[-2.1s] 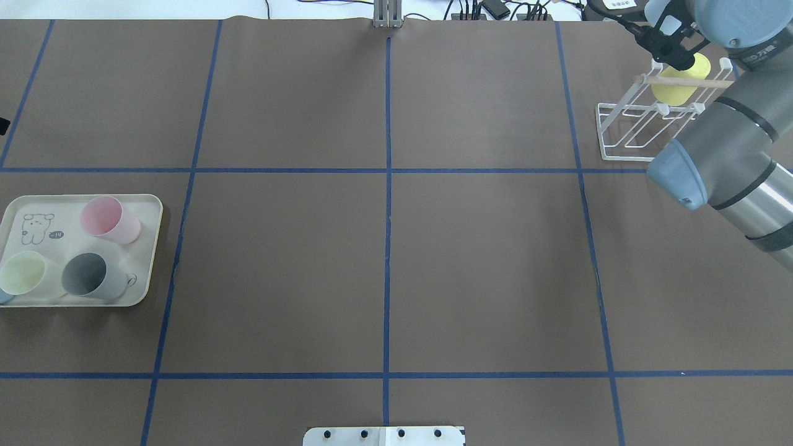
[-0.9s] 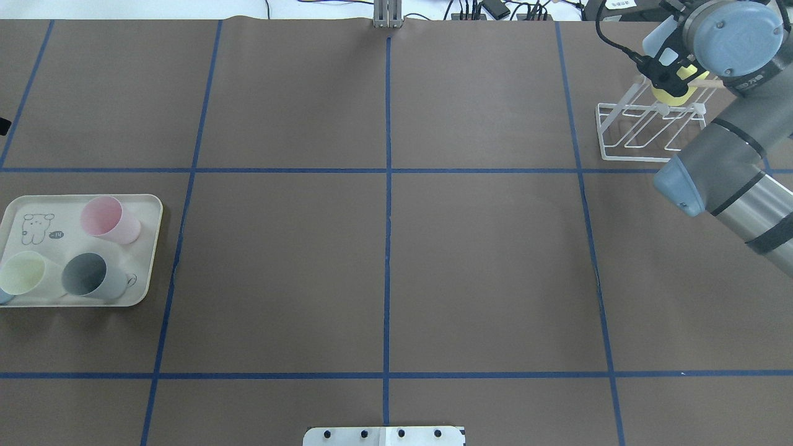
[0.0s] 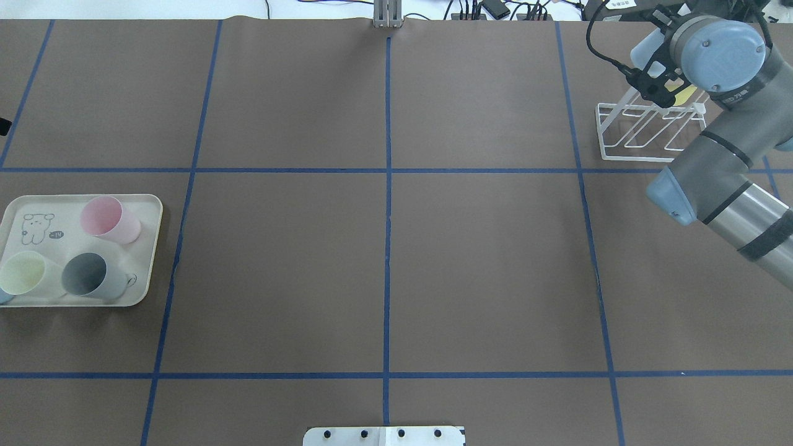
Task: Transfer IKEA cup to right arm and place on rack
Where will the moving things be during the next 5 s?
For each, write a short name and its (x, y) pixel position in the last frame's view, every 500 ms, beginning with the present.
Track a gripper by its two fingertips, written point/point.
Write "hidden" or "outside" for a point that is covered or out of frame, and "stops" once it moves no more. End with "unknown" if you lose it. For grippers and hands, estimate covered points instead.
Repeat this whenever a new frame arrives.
light blue cup: (653, 51) (648, 62) (643, 77) (644, 77) (644, 77) hidden hidden hidden (644, 77) stops
robot's left gripper: outside/(5, 128) outside/(5, 129) outside/(6, 129) outside/(9, 129) outside/(5, 139) outside/(37, 153) (24, 170)/(69, 179) (39, 188)/(84, 196) (60, 202)/(102, 209) (77, 208)/(97, 211) (84, 210)/(89, 210)
robot's right gripper: (688, 41)/(662, 22) (686, 49)/(658, 30) (685, 50)/(646, 22) (637, 52)/(617, 8) (571, 79)/(590, 28) (489, 115)/(524, 76) (441, 147)/(476, 111) (434, 173)/(466, 137) (433, 176)/(464, 140) stops

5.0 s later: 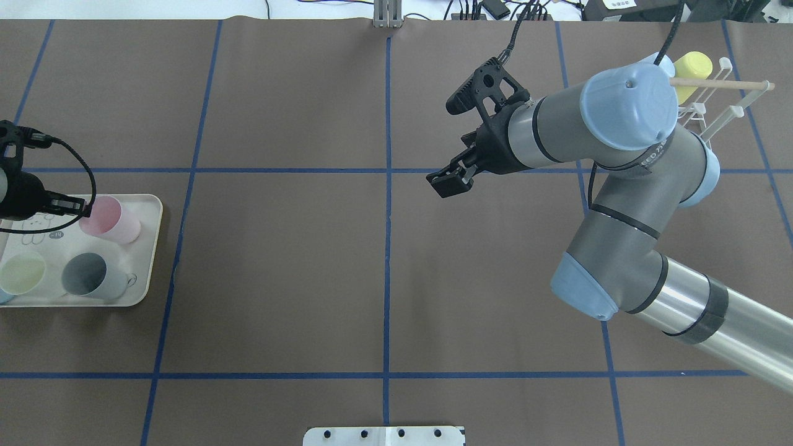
pink cup: (110, 219) (119, 191) (127, 162) (135, 134) (213, 155) (299, 183) (325, 187) (332, 196) (336, 201) (340, 205) (344, 208)
robot's left gripper: (83, 209)/(90, 210) (85, 209)/(86, 209) (72, 175)/(73, 175) (97, 133)/(98, 133) (188, 145)/(189, 145) (274, 183)/(275, 183) (294, 185)/(294, 185) (301, 194)/(302, 194) (306, 201)/(306, 201) (310, 206)/(311, 206) (313, 208)/(314, 208)
robot's right gripper: (431, 181)/(463, 145) (430, 184)/(461, 148) (414, 198)/(442, 158) (390, 211)/(410, 169) (374, 217)/(392, 178) (362, 229)/(384, 183) (356, 237)/(378, 190) (344, 245)/(366, 196) (339, 246)/(362, 197) stops

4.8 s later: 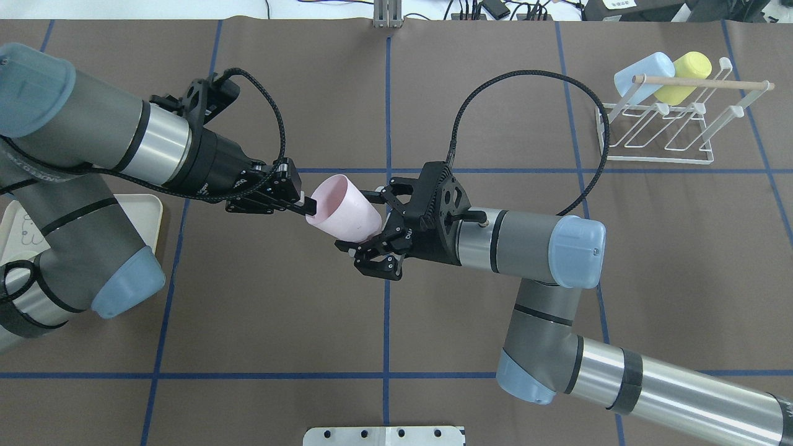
pink cup: (343, 208) (345, 208) (348, 207) (352, 205) (394, 171) (443, 127) (524, 56) (582, 21) hidden hidden (732, 13)
robot's left gripper: (313, 208)/(314, 208) (313, 208)/(314, 208) (309, 209)/(318, 206) (273, 196)/(312, 177) (222, 165)/(267, 155) (123, 127)/(177, 139) (67, 120)/(122, 136) (69, 126)/(122, 139) stops
robot's right gripper: (338, 243)/(359, 198) (338, 239)/(354, 204) (338, 240)/(354, 204) (346, 237)/(362, 202) (388, 214)/(402, 181) (446, 152)/(459, 119) (537, 77)/(545, 35) (664, 7)/outside outside outside (770, 0)/outside

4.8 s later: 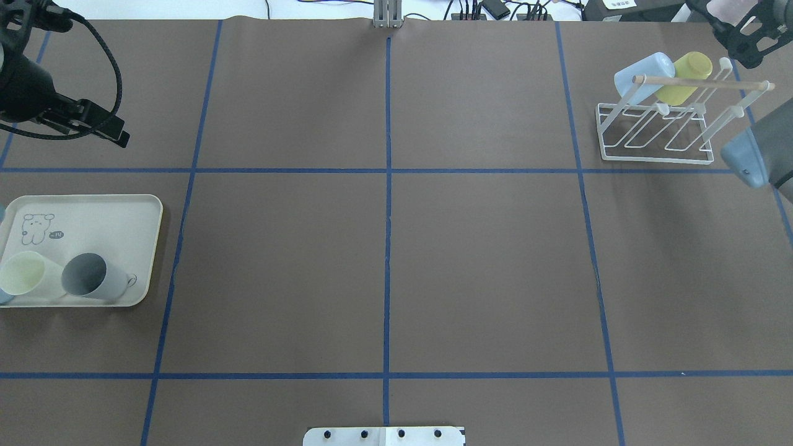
pink cup: (731, 7) (733, 22) (735, 37) (735, 44) (733, 48) (732, 52) (735, 55) (740, 59) (739, 59) stops
robot's right gripper: outside (768, 10)/outside (771, 27)/(745, 6) (770, 34)/(743, 15) (767, 39)/(740, 20) (767, 42)/(740, 23) (771, 45)/(743, 27) stops

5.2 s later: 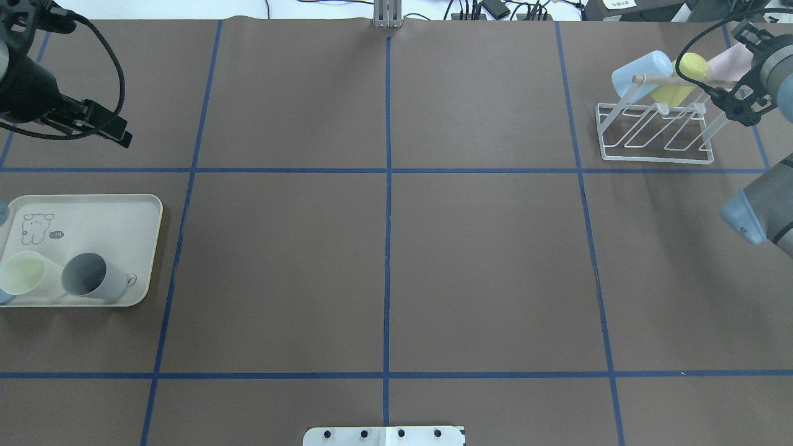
robot's left gripper: (74, 129)/(126, 141) (74, 129)/(127, 141) (74, 129)/(127, 141) (75, 129)/(127, 141) (71, 130)/(122, 143) (57, 134)/(108, 148) (12, 170)/(61, 185) outside/(1, 235) outside outside outside
robot's right gripper: (773, 50)/(744, 30) (772, 50)/(742, 31) (771, 47)/(739, 27) (768, 31)/(732, 7) (740, 37)/outside (683, 83)/(693, 30) (637, 103)/(667, 59) (595, 126)/(628, 96) (574, 152)/(608, 128) (573, 158)/(608, 135) (574, 159)/(609, 136)

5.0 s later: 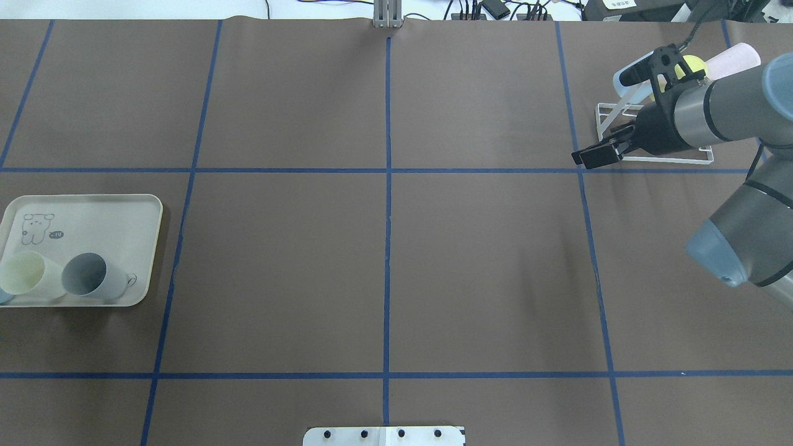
light blue cup: (0, 287) hidden hidden hidden (0, 172) (45, 124) (137, 134) (229, 144) (283, 157) (301, 170) (314, 188)
robot's left gripper: outside outside outside outside outside outside (99, 106)/(99, 106) (199, 134)/(200, 133) (249, 155)/(249, 154) (266, 166)/(267, 166) (281, 184)/(282, 184)
robot's right gripper: (574, 159)/(609, 136) (574, 159)/(609, 137) (569, 161)/(604, 138) (534, 166)/(566, 141) (479, 173)/(510, 144) (442, 184)/(471, 149) (395, 189)/(425, 152) (375, 216)/(403, 176) (355, 239)/(380, 193) (342, 249)/(367, 201) (337, 248)/(362, 198)

